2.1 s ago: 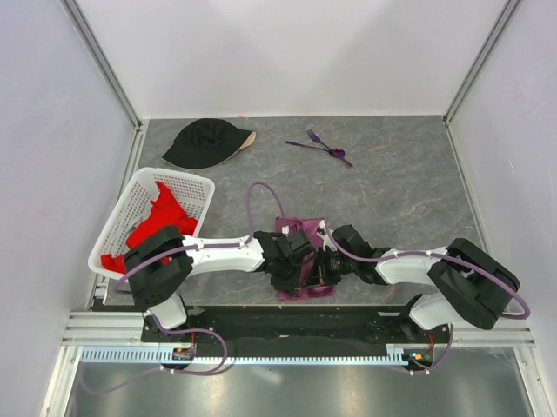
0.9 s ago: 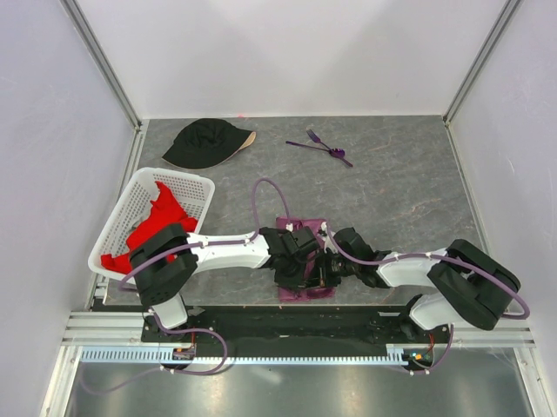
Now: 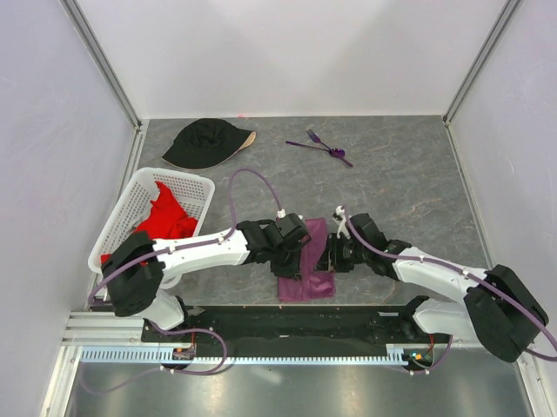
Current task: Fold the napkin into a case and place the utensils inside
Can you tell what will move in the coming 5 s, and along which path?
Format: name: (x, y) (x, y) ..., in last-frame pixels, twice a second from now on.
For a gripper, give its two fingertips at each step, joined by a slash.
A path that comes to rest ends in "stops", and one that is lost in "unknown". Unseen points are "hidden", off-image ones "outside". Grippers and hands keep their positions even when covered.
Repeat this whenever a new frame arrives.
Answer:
purple cloth napkin: (305, 259) (305, 259) (305, 259) (302, 260) (298, 261) (299, 263) (305, 267) (304, 270) (298, 269) (292, 268) (292, 268)
robot's left gripper: (300, 278)/(300, 278) (316, 277)/(335, 283) (326, 282)/(342, 289) (329, 286)/(329, 286) (318, 284)/(318, 284) (321, 285)/(321, 285) (314, 256)/(317, 256) (294, 243)/(294, 243) (299, 245)/(299, 245) (289, 239)/(289, 239) (288, 252)/(288, 252)
robot's right gripper: (314, 269)/(317, 269) (337, 250)/(351, 256) (349, 249)/(366, 256) (345, 248)/(365, 256) (320, 248)/(334, 254) (320, 249)/(326, 251) (323, 250)/(323, 250) (318, 252)/(318, 252) (299, 253)/(299, 253) stops

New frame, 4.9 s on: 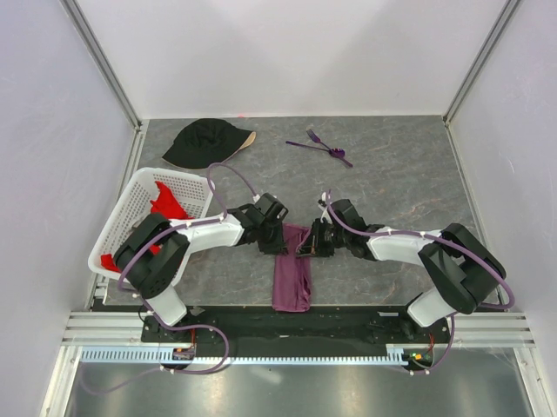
robot's left gripper: (287, 252)/(287, 252) (290, 252)/(290, 252) (274, 254)/(295, 250) (277, 258)/(298, 256) (267, 273)/(289, 274) (272, 278)/(294, 279) (280, 280)/(283, 280) (280, 281)/(282, 281) (281, 281)/(282, 281) stops
robot's right gripper: (297, 254)/(297, 254) (290, 256)/(290, 256) (288, 255)/(288, 255) (289, 259)/(289, 259) (286, 255)/(286, 255) (286, 254)/(286, 254) (284, 260)/(284, 260) (286, 241)/(301, 244) (285, 236)/(299, 238) (287, 234)/(294, 235) (291, 233)/(291, 233)

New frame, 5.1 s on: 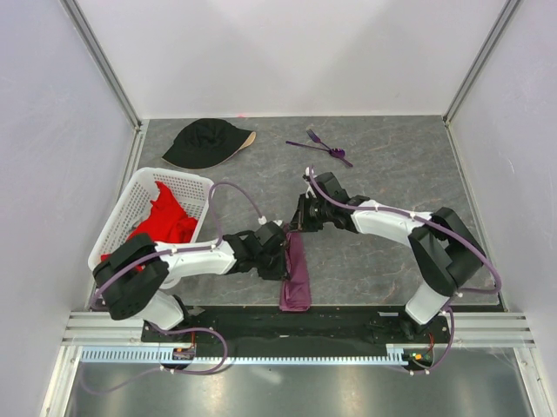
robot's left gripper: (288, 278)/(289, 277) (271, 235)/(277, 233) (277, 229)/(281, 228) (277, 234)/(282, 234) (277, 235)/(282, 236) (281, 234)/(281, 234) stops
robot's right gripper: (289, 229)/(289, 229) (285, 225)/(285, 225) (287, 226)/(287, 226) (287, 227)/(287, 227) (288, 228)/(288, 228) (287, 229)/(287, 229) (287, 235)/(287, 235) (286, 237)/(290, 237) (287, 235)/(294, 235) (290, 235)/(291, 235) (286, 241)/(286, 241)

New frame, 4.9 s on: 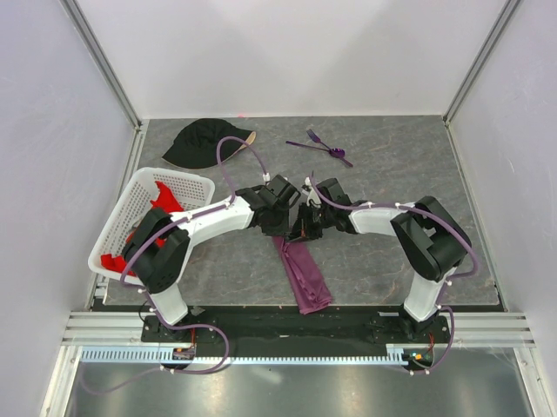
robot's left gripper: (285, 235)/(285, 235) (285, 236)/(285, 236) (286, 236)/(286, 236) (286, 234)/(286, 234) (285, 238)/(285, 238) (284, 238)/(284, 238) (285, 238)/(285, 238) (286, 238)/(286, 238) (286, 238)/(286, 238) (284, 239)/(284, 239) (274, 236)/(280, 235)

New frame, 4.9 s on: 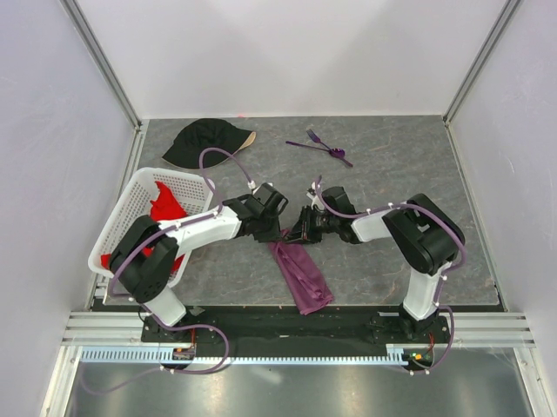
robot's left gripper: (276, 239)/(281, 238) (275, 233)/(275, 233) (275, 236)/(275, 236) (275, 235)/(275, 235) (271, 227)/(276, 227) (270, 259)/(272, 259) (278, 263)/(278, 263) (282, 261)/(282, 261) (285, 265)/(285, 265) (285, 271)/(285, 271) (286, 271)/(286, 271)
robot's right gripper: (285, 241)/(286, 241) (287, 241)/(287, 241) (277, 239)/(277, 239) (277, 237)/(277, 237) (284, 233)/(289, 234) (294, 264)/(301, 260) (297, 272)/(304, 266) (297, 276)/(303, 270) (301, 271)/(301, 271) (297, 269)/(297, 269) (290, 275)/(290, 275)

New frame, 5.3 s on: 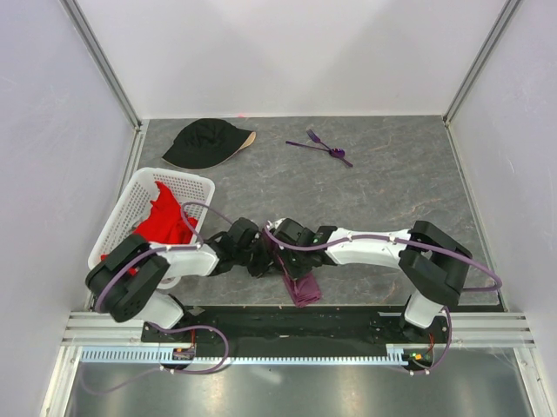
robot's left gripper: (284, 271)/(284, 271) (281, 251)/(281, 251) (278, 253)/(278, 253) (278, 249)/(278, 249) (278, 242)/(278, 242) (276, 230)/(279, 229) (236, 226)/(239, 224) (253, 232)/(253, 232) (263, 230)/(263, 230) (267, 229)/(267, 229) (269, 231)/(269, 231)
robot's right gripper: (290, 276)/(290, 276) (288, 275)/(288, 275) (291, 271)/(293, 269) (290, 261)/(291, 260) (291, 264)/(291, 264) (296, 264)/(296, 264) (280, 252)/(287, 249) (280, 238)/(280, 238) (276, 236)/(276, 236) (274, 233)/(274, 233) (272, 228)/(272, 228)

